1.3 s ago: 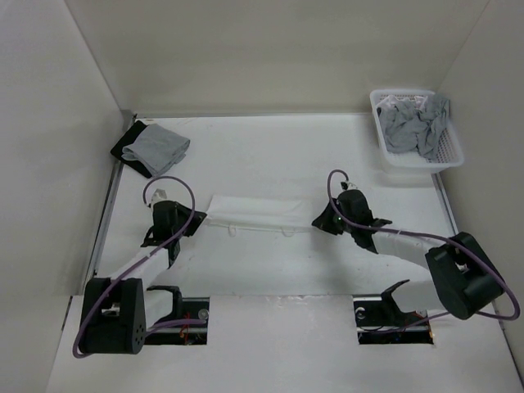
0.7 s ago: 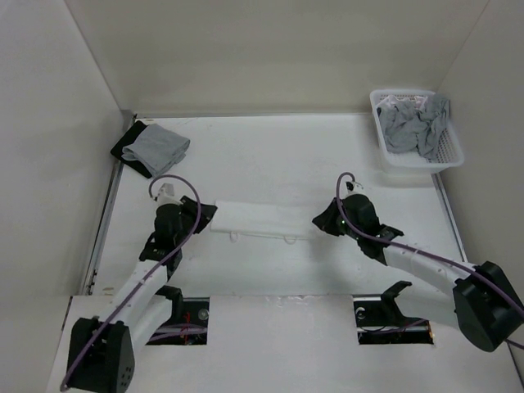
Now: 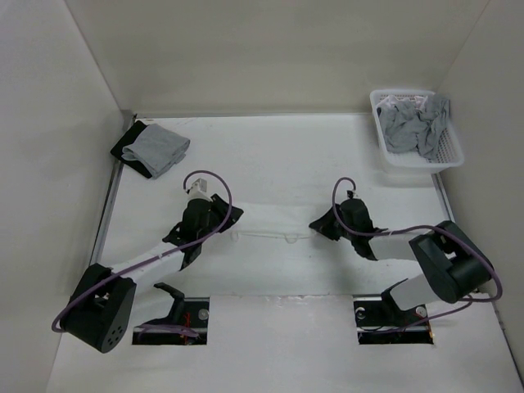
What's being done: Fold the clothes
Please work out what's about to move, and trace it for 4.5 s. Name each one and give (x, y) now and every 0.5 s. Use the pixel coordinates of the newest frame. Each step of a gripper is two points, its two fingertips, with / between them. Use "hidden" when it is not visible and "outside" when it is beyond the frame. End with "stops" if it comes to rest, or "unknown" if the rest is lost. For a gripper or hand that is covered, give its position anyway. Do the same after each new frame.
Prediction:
white tank top: (274, 220) (286, 219) (275, 219) stops
robot's left gripper: (237, 213)/(242, 210) (242, 213)/(247, 210) (236, 206)/(240, 203) (226, 207)/(231, 203) (263, 217)/(266, 216) (252, 227)/(254, 226) (251, 225)/(254, 224) (244, 218)/(251, 215) (206, 214)/(218, 206) (208, 221)/(221, 213)
robot's right gripper: (311, 224)/(311, 224) (327, 207)/(327, 207) (273, 209)/(273, 209) (259, 219)/(264, 218) (299, 226)/(299, 226) (261, 209)/(261, 209) (254, 204)/(254, 204) (253, 173)/(253, 173) (305, 205)/(318, 208) (335, 209)/(349, 215)

